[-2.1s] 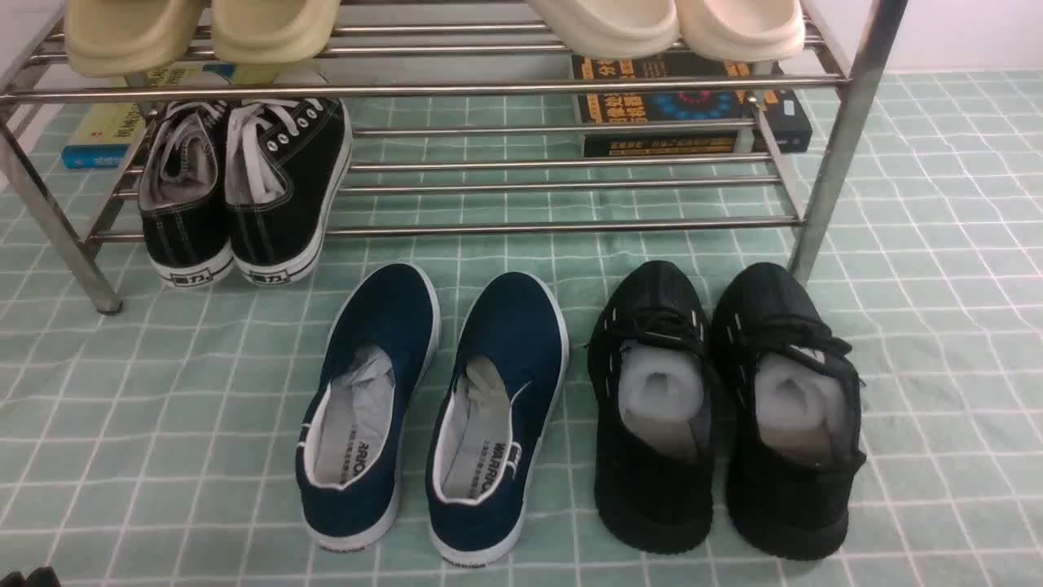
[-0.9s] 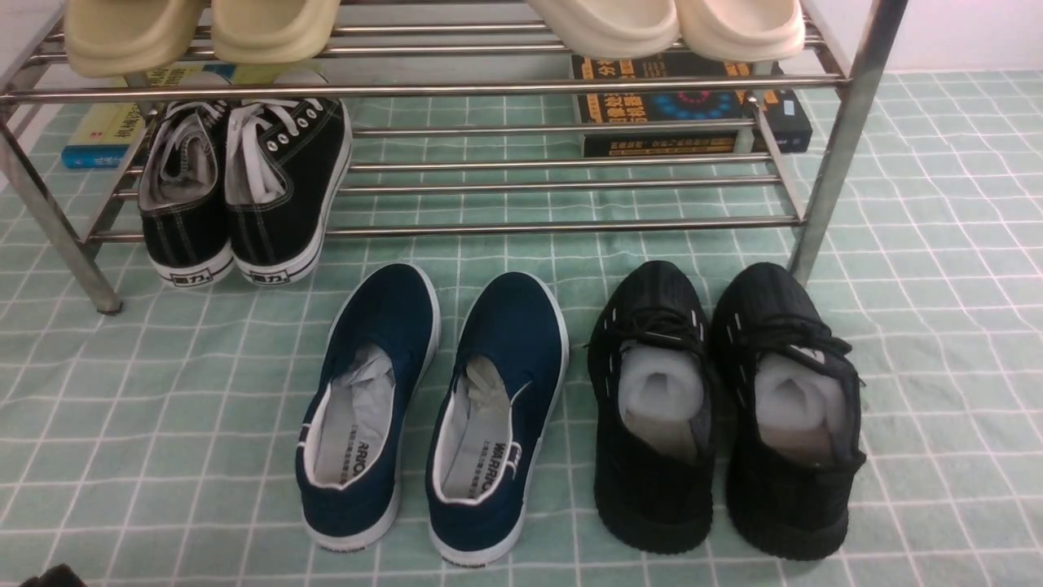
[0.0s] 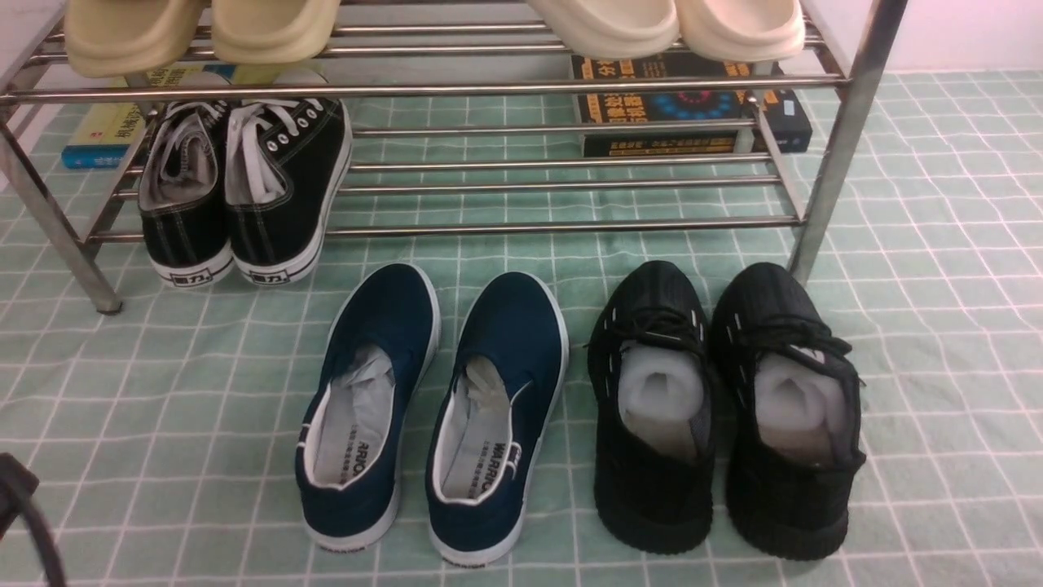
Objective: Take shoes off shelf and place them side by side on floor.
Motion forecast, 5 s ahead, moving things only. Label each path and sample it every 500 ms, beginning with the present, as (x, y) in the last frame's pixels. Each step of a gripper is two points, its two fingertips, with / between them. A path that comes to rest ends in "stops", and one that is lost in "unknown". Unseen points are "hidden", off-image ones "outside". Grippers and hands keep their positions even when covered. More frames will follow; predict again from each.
black canvas sneaker with white laces: (189, 184) (189, 184) (189, 184) (191, 186) (186, 197) (85, 222) (83, 434) (85, 410) (101, 409) (116, 419) (112, 421)
robot's left gripper: outside (95, 362)/(102, 359) (80, 195)/(143, 164) (124, 229)/(174, 205) (144, 236)/(146, 236) outside outside outside (25, 449)/(29, 448) (14, 434)/(40, 428) (69, 302)/(111, 284)

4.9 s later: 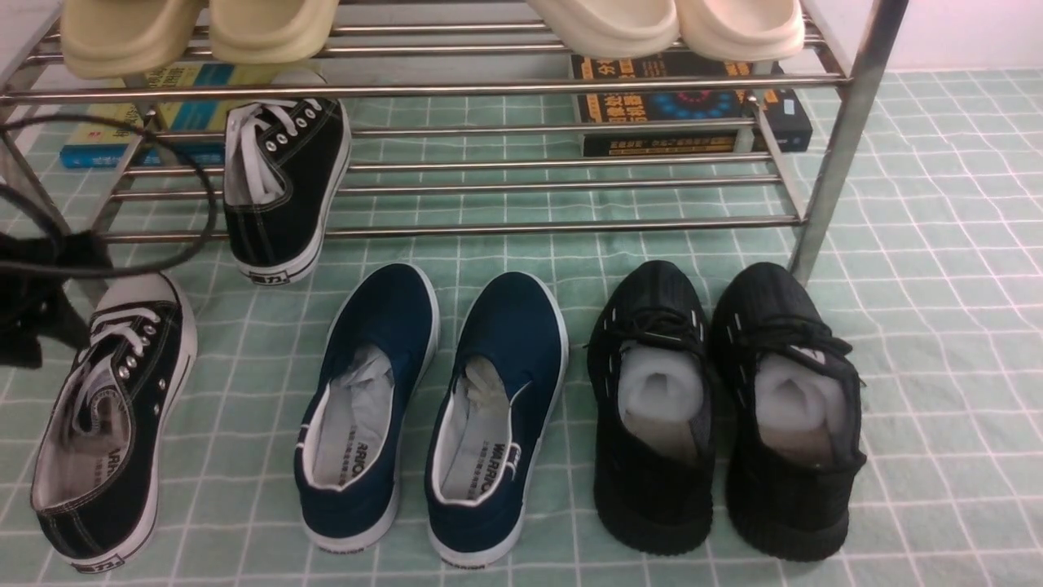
black canvas sneaker with white laces: (285, 179) (285, 179) (287, 181) (240, 228) (114, 336) (143, 351) (212, 321) (200, 318) (220, 341) (214, 396) (222, 412)
robot's left gripper: (35, 352)/(79, 336) (205, 188)/(245, 170) (223, 221)/(269, 202) (233, 240)/(235, 239) (41, 345)/(44, 344) (91, 378)/(94, 377) (133, 345)/(135, 343) (138, 346)/(141, 345) (160, 398)/(162, 396) (149, 424)/(152, 423) (182, 426)/(185, 425)

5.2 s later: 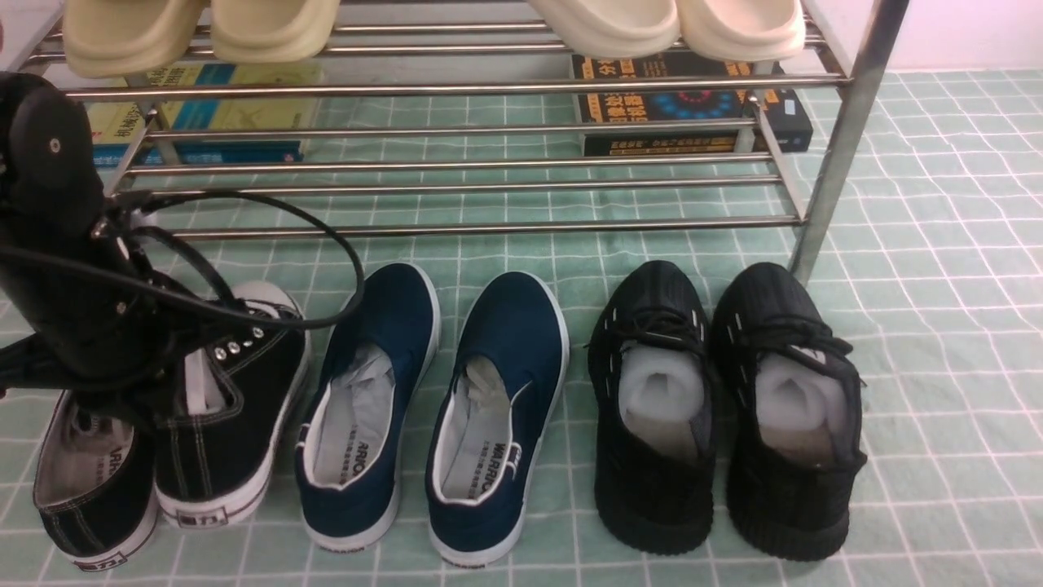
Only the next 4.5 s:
black canvas sneaker with white laces: (228, 408) (243, 432) stops
robot's left gripper: (168, 423)/(175, 421) (104, 405)/(144, 400) outside outside (10, 546)/(14, 545) (2, 573)/(7, 573) outside stops

